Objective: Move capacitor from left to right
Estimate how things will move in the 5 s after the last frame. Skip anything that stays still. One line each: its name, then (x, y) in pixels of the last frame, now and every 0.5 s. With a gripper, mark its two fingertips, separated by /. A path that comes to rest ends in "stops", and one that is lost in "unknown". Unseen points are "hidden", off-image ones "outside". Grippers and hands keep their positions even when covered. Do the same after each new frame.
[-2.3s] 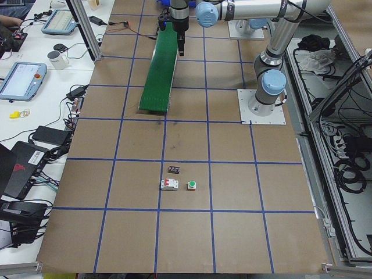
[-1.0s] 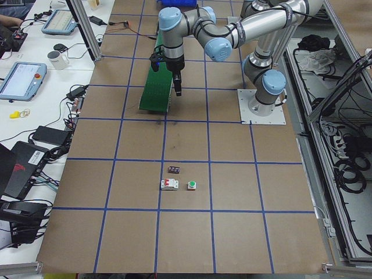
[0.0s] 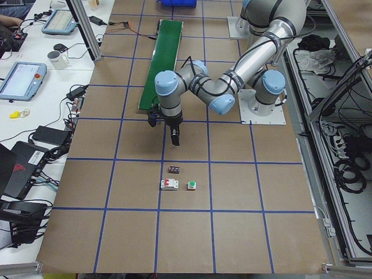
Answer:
dark brown capacitor: (174, 170) (174, 170) (174, 170) (174, 170) (174, 170) (174, 170) (174, 170) (174, 170) (174, 169) (174, 167) (165, 136)
robot's left gripper: (178, 145)/(177, 129) (177, 163)/(178, 147) (177, 169)/(178, 153) (175, 172)/(177, 156) (173, 174)/(178, 158) (174, 173)/(177, 160) (174, 173)/(178, 161) (175, 174)/(179, 160) (175, 174)/(179, 161) (177, 169)/(179, 163) (174, 150)/(175, 144)

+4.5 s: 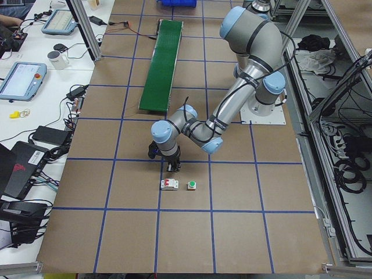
dark brown capacitor: (174, 167) (165, 135) (158, 110) (154, 104) (151, 98) (153, 92) (155, 87) (156, 82) (157, 77) (158, 72) (159, 67)
robot's left gripper: (177, 169)/(179, 163) (173, 149)/(175, 143) (156, 110)/(158, 105) (151, 101)/(151, 96) (152, 101)/(153, 97) (156, 98)/(156, 92) (157, 86)/(158, 74) (161, 72)/(162, 59) (166, 70)/(167, 57) stops
robot's right gripper: outside outside outside outside outside outside outside (173, 11)/(174, 3) (170, 26)/(171, 19) (171, 30)/(172, 24) (173, 31)/(173, 25)

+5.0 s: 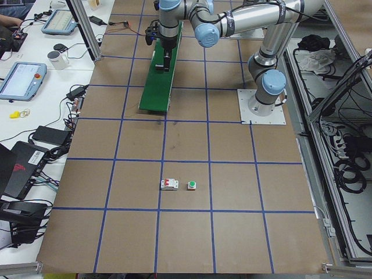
dark brown capacitor: (159, 67) (160, 63) (161, 58) (162, 54) (163, 50) hidden hidden hidden hidden hidden hidden
robot's right gripper: (173, 31)/(173, 25) (173, 32)/(173, 26) (172, 32)/(173, 26) (172, 32)/(173, 26) (170, 31)/(171, 26) (171, 34)/(172, 28) (171, 36)/(172, 30) (172, 38)/(172, 32) (170, 37)/(170, 31) (171, 33)/(170, 29) (170, 17)/(170, 14)

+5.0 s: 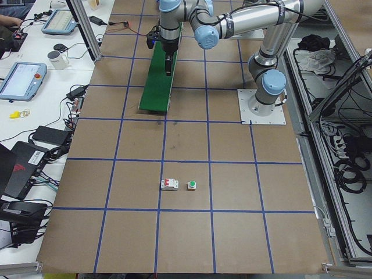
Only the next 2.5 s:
robot's right gripper: (170, 17)/(170, 14) outside outside outside outside outside

